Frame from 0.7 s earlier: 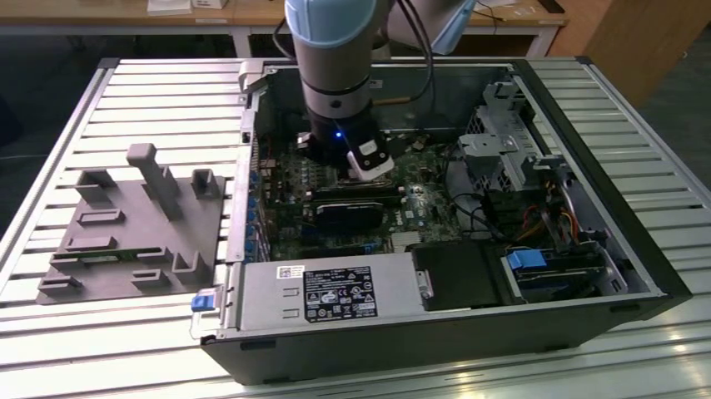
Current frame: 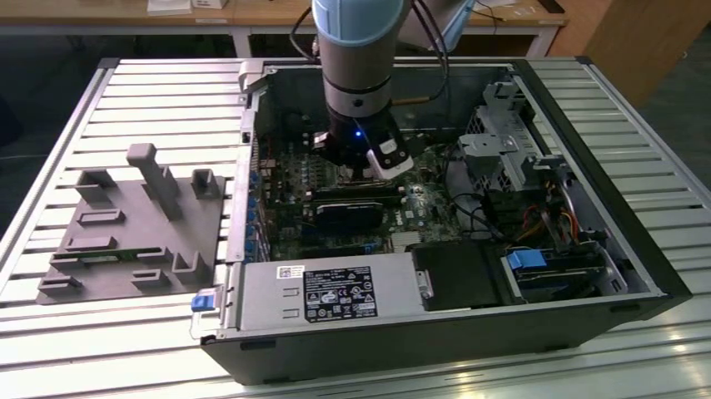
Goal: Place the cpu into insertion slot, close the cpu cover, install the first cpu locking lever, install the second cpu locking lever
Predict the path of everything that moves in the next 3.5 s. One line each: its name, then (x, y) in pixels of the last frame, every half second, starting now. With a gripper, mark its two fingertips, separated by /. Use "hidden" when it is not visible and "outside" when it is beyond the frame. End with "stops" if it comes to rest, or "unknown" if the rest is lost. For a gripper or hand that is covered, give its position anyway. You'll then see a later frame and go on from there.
gripper: (360, 174)/(359, 174) (361, 173)/(361, 173) (362, 170)/(361, 170) (362, 166)/(362, 166) (363, 164)/(362, 164) (363, 160)/(363, 160) stops

